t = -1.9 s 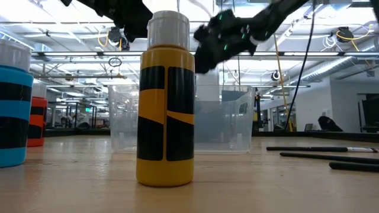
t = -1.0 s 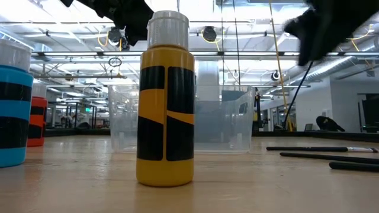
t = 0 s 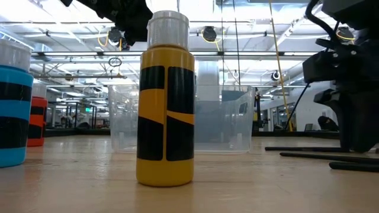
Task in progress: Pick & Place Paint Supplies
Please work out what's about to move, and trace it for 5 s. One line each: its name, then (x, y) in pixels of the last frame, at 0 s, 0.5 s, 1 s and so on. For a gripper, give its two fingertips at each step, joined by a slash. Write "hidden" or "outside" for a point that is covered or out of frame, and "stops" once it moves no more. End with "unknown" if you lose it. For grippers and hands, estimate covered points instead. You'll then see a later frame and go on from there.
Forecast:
black paintbrush with silver ferrule: (321, 149) (315, 149) (301, 133) (270, 87) (219, 59) hidden (191, 141) stops
robot's right gripper: (378, 173)/(368, 169) outside (340, 146)/(340, 146) (300, 94)/(300, 94) (233, 69)/(233, 69) (210, 93)/(210, 93) outside outside outside outside outside

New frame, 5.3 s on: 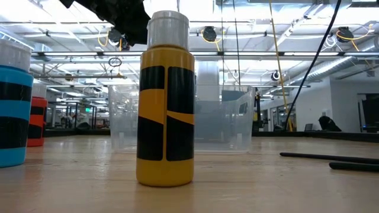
thin black paintbrush: (339, 158) (339, 158) (339, 158) (339, 158) (339, 158) (339, 158) (336, 157) (330, 152) (326, 151) (322, 149) (321, 149)
thick black paintbrush: (368, 167) (368, 167) (368, 167) (368, 167) (368, 167) (368, 167) (365, 162) (356, 154) (353, 153) (349, 152) (348, 151)
yellow-tipped paintbrush: hidden hidden hidden hidden hidden hidden (330, 171) (312, 157) stops
robot's left gripper: (167, 44)/(167, 38) (173, 32)/(169, 21) (182, 16)/(174, 1) (184, 19)/(187, 8) (188, 22)/(193, 13) stops
robot's right gripper: outside outside outside outside outside outside (378, 184)/(378, 184) (375, 89)/(373, 89) outside/(352, 137) outside/(358, 168) outside/(377, 176)

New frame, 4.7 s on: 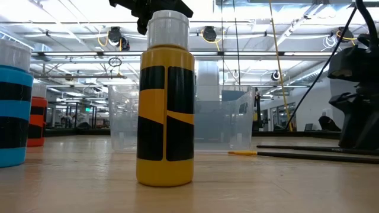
thin black paintbrush: (321, 149) (321, 149) (322, 148) (315, 135) (286, 104) (245, 84) (208, 97) (189, 140) stops
robot's right gripper: outside/(365, 171) outside (373, 171)/(373, 171) (344, 137)/(344, 137) (316, 111)/(316, 111) (268, 89)/(268, 89) (217, 85)/(217, 85) (207, 89)/(208, 89) (256, 59)/(251, 64) outside/(372, 100) outside

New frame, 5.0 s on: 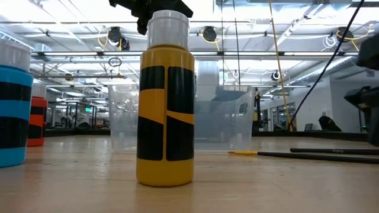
thick black paintbrush: (348, 151) (349, 152) (351, 153) (347, 128) (292, 88) (233, 79) hidden (187, 141) stops
robot's right gripper: outside outside outside (372, 139)/(372, 139) (302, 89)/(302, 89) (243, 83)/(243, 83) (203, 89)/(203, 89) (208, 79)/(208, 81) (297, 60)/(281, 67) (305, 167)/(289, 159) (317, 193)/(310, 187)

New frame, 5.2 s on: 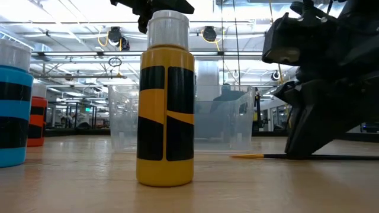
yellow-tipped paintbrush: (315, 157) (342, 156) (323, 83) (232, 70) hidden hidden hidden hidden hidden hidden hidden
robot's left gripper: (190, 20)/(194, 11) (190, 20)/(194, 11) (190, 19)/(195, 8) (190, 19)/(195, 8) (190, 19)/(195, 8) (190, 19)/(195, 8) (190, 19)/(195, 8) (195, 4)/outside outside outside outside
robot's right gripper: (334, 198)/(333, 198) (335, 169)/(334, 169) (301, 83)/(301, 83) (221, 70)/(221, 70) (193, 87)/(193, 87) (201, 68)/(202, 72) (299, 13)/(282, 33) outside outside/(298, 3) outside/(294, 11) outside/(294, 11)

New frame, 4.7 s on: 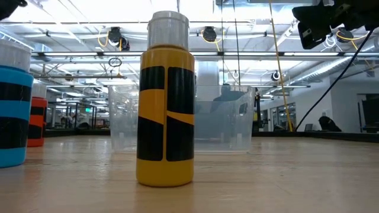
robot's left gripper: outside outside outside outside (129, 19)/(136, 10) (140, 76)/(145, 75) (140, 94)/(145, 95) (141, 95)/(150, 96) (142, 73)/(151, 71) (84, 15)/(93, 8) (44, 61)/(60, 57)

